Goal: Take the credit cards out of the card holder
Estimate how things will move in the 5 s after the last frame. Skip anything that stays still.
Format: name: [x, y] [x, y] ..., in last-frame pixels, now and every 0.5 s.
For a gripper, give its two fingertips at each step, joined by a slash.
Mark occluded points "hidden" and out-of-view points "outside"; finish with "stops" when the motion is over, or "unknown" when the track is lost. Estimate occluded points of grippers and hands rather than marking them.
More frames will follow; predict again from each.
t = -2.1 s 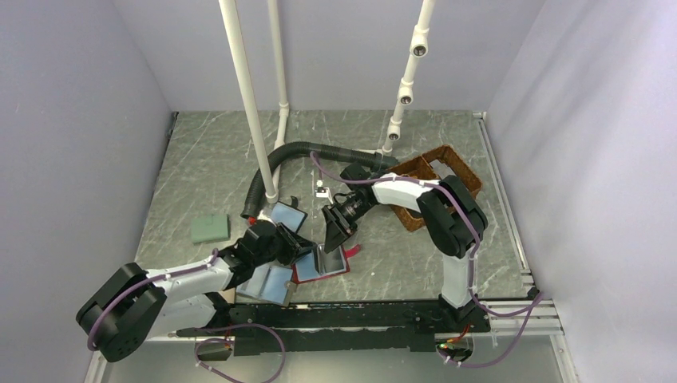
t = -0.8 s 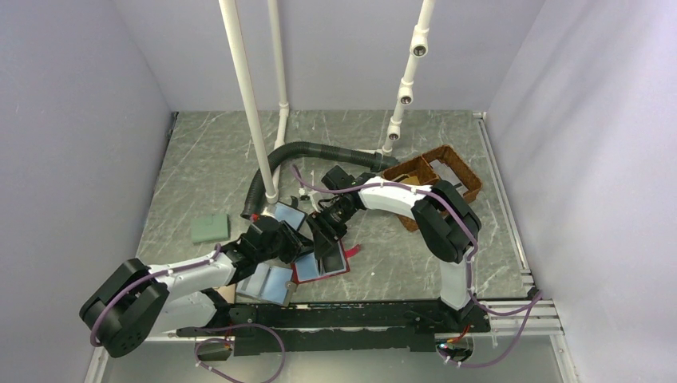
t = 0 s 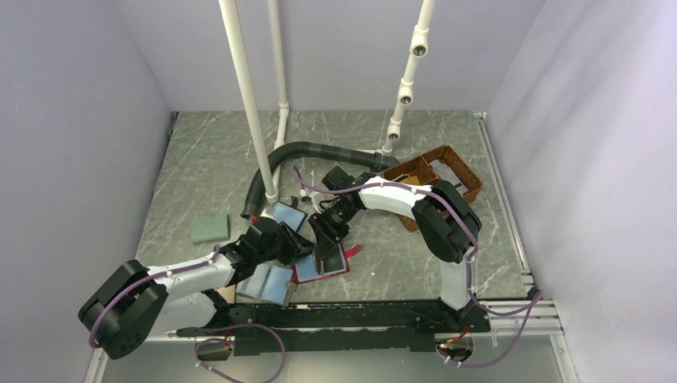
red card holder: [320, 263] [319, 262] [317, 260] [317, 247] [322, 242] [323, 241] [323, 243] [321, 245] [318, 247] [312, 255] [310, 262]
black credit card: [330, 259] [310, 259] [306, 255] [313, 245] [321, 240] [321, 238] [321, 240] [322, 242] [325, 244] [341, 234] [388, 207]
gold credit card: hidden [324, 258] [324, 255] [330, 245] [335, 241] [338, 241] [337, 243] [335, 244] [333, 245] [318, 257] [318, 257]
robot's left gripper: [313, 250]/[316, 246] [306, 260]/[309, 257] [304, 259]/[304, 259] [314, 245]/[314, 245] [324, 241]/[324, 241] [320, 238]/[321, 238] [315, 238]/[315, 237] [313, 240]/[313, 240] [308, 240]/[308, 240] [305, 251]/[305, 251] [303, 254]/[303, 254]
robot's right gripper: [320, 257]/[326, 251] [323, 258]/[329, 253] [326, 245]/[331, 239] [324, 245]/[327, 244] [325, 240]/[327, 240] [326, 239]/[326, 239] [327, 241]/[327, 241] [327, 243]/[327, 243] [330, 242]/[330, 242] [344, 244]/[344, 244] [388, 200]/[388, 200]

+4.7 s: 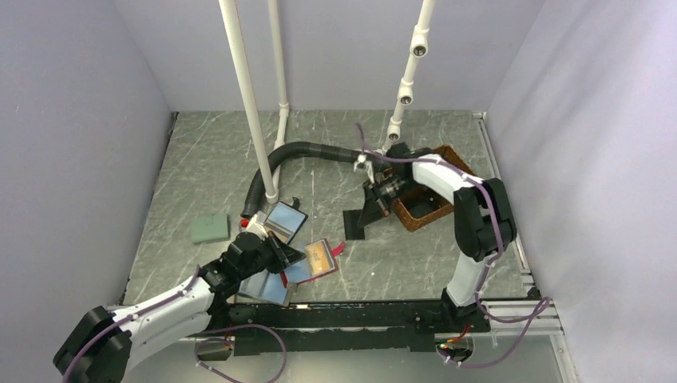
red card holder: [310, 262] [310, 262] [310, 262] [308, 260] [306, 258] [307, 255] [323, 247] [327, 243] [319, 254] stops
black credit card: [353, 224] [420, 190] [424, 202] stops
gold credit card: [318, 257] [318, 257] [318, 257] [318, 255] [318, 253] [319, 252] [337, 247] [339, 246] [331, 254] stops
robot's left gripper: [304, 254]/[304, 254] [303, 254]/[303, 254] [302, 252]/[302, 252] [304, 248]/[304, 248] [304, 245]/[304, 245] [305, 243]/[305, 243] [326, 231]/[326, 231] [326, 233]/[326, 233] [305, 251]/[308, 250] [284, 250]/[301, 244] [281, 256]/[300, 247]
robot's right gripper: [359, 225]/[359, 225] [422, 191]/[422, 191] [435, 195]/[442, 195] [438, 189]/[447, 188] [397, 202]/[401, 197] [375, 227]/[376, 220] [374, 229]/[375, 221] [374, 229]/[375, 221] [374, 229]/[375, 221] [374, 241]/[372, 230] [371, 255]/[367, 243]

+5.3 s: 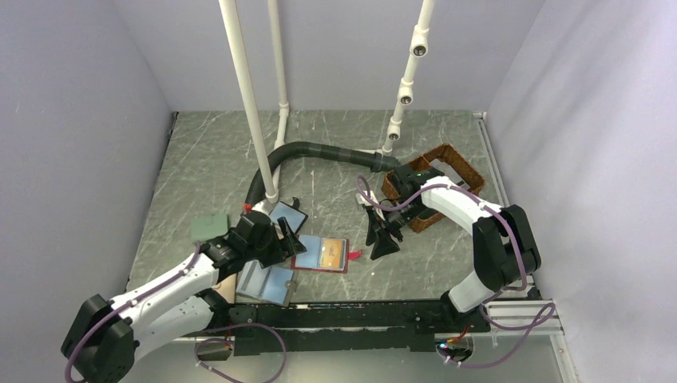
red card holder: [319, 254] [319, 254] [325, 253] [333, 251] [340, 249] [340, 249] [340, 250] [339, 250] [336, 250] stops
gold credit card: [331, 254] [331, 254] [337, 253] [345, 252] [351, 250] [351, 250] [351, 250] [350, 249] [345, 249] stops
robot's left gripper: [285, 257]/[304, 248] [289, 256]/[308, 249] [295, 256]/[308, 251] [305, 256]/[305, 256] [315, 247]/[315, 247] [319, 248]/[319, 248] [321, 246]/[321, 246] [331, 252]/[334, 251] [335, 249]/[340, 246] [334, 251]/[340, 247] [336, 250]/[336, 250]
robot's right gripper: [371, 258]/[367, 245] [372, 259]/[367, 246] [372, 259]/[367, 247] [372, 258]/[368, 246] [371, 257]/[369, 246] [369, 250]/[369, 242] [363, 254]/[364, 252] [360, 245]/[361, 244] [356, 247]/[357, 245] stops

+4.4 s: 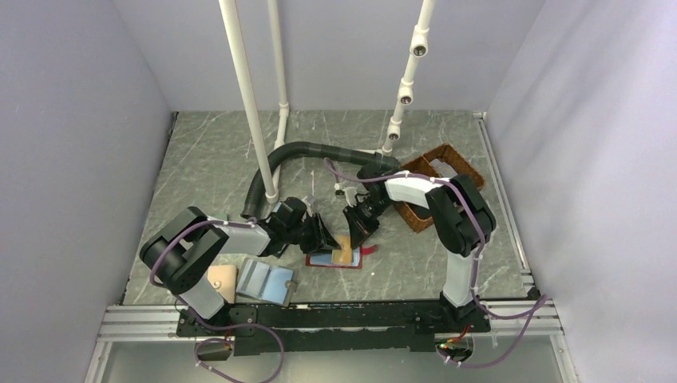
red card holder: [333, 251] [333, 252] [329, 255] [323, 257] [319, 255] [319, 252] [319, 254] stops
gold credit card: [342, 250] [342, 250] [336, 252] [329, 254] [327, 252] [329, 250] [322, 252] [313, 255] [312, 247] [326, 245] [331, 242]
robot's left gripper: [334, 251]/[340, 247] [336, 251]/[336, 251] [327, 254]/[327, 254] [319, 254]/[319, 254] [318, 253]/[318, 253] [321, 250]/[321, 250] [312, 255]/[312, 255] [305, 255]/[305, 255] [303, 249]/[303, 249] [318, 244]/[318, 244] [324, 243]/[324, 243]
robot's right gripper: [352, 248]/[353, 247] [351, 248]/[352, 247] [346, 250]/[347, 249] [342, 251]/[344, 250] [344, 250]/[346, 247] [342, 261]/[344, 259] [343, 260]/[345, 259] [342, 261]/[345, 258] [341, 243]/[341, 233] [343, 243]/[337, 229] [338, 248]/[331, 237]

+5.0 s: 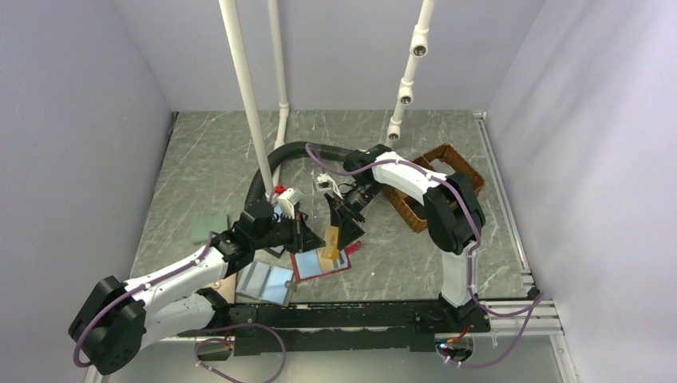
gold credit card: [331, 242] [336, 247] [351, 244] [382, 219] [421, 177] [430, 168] [421, 166] [417, 167] [417, 166] [423, 159] [422, 164]
robot's left gripper: [324, 242]/[324, 242] [325, 242]/[325, 242] [315, 229]/[323, 231] [307, 227]/[319, 230] [303, 210]/[324, 216] [310, 199]/[331, 204] [310, 199]/[331, 203] [308, 202]/[329, 205] [306, 203]/[327, 205] [303, 194]/[325, 198] [310, 166]/[331, 173]
robot's right gripper: [338, 248]/[331, 237] [337, 244]/[337, 244] [351, 249]/[350, 249] [384, 220]/[384, 220] [425, 177]/[425, 177] [434, 168]/[434, 168] [423, 167]/[423, 167] [419, 169]/[419, 169] [419, 166]/[420, 166] [426, 159]/[426, 159] [426, 165]/[426, 165]

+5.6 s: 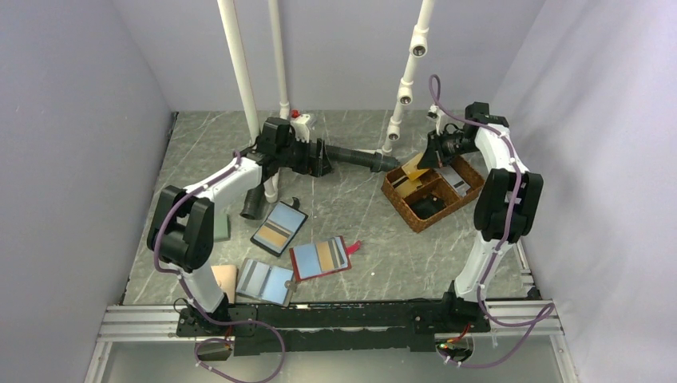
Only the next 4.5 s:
red card holder: [320, 258] [320, 258] [320, 258] [320, 258] [320, 258] [320, 258] [322, 256] [329, 221] [331, 208] [331, 207]
gold credit card: [416, 167] [408, 181] [406, 184] [406, 184] [406, 184] [406, 184] hidden hidden [406, 184] [406, 184]
robot's left gripper: [313, 164]/[333, 169] [318, 175]/[335, 175] [332, 211]/[350, 217] [291, 261]/[313, 258] [288, 269]/[311, 263] [287, 266]/[308, 259] [277, 267]/[298, 260] [267, 262]/[289, 255] [259, 254]/[284, 247] [245, 241]/[273, 234]
robot's right gripper: [417, 167]/[417, 167] [409, 182]/[425, 174] [412, 193]/[429, 175] [397, 238]/[405, 219] [375, 251]/[381, 231] [356, 256]/[363, 241] [354, 239]/[354, 239] [337, 188]/[338, 188] [341, 181]/[356, 160] [411, 182]/[436, 166]

